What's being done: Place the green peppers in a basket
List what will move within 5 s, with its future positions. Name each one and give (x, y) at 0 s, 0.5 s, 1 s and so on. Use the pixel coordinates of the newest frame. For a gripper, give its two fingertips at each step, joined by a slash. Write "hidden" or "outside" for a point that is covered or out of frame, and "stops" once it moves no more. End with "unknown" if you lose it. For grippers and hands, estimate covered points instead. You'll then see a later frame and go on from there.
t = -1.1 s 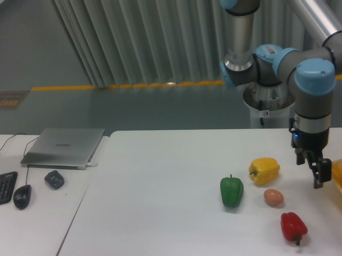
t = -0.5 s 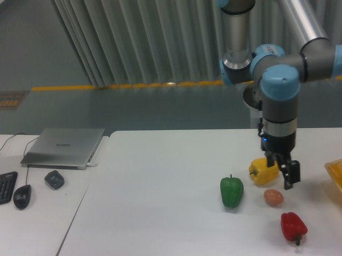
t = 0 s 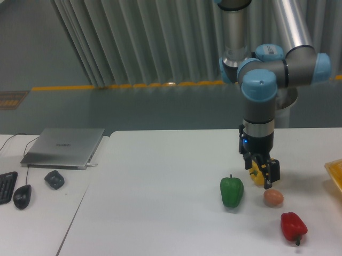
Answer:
green bell pepper: (232, 192) (232, 192) (232, 192) (232, 192) (232, 192) (232, 190) (250, 183) (280, 174) (323, 173) hidden hidden
gripper: (268, 186)/(251, 169) (260, 186)/(240, 170) (250, 189)/(227, 176) (250, 191)/(223, 186) (245, 195)/(218, 189) (236, 196)/(226, 193) (240, 186)/(231, 183) (274, 173)/(267, 167) (322, 174)/(315, 166) outside outside

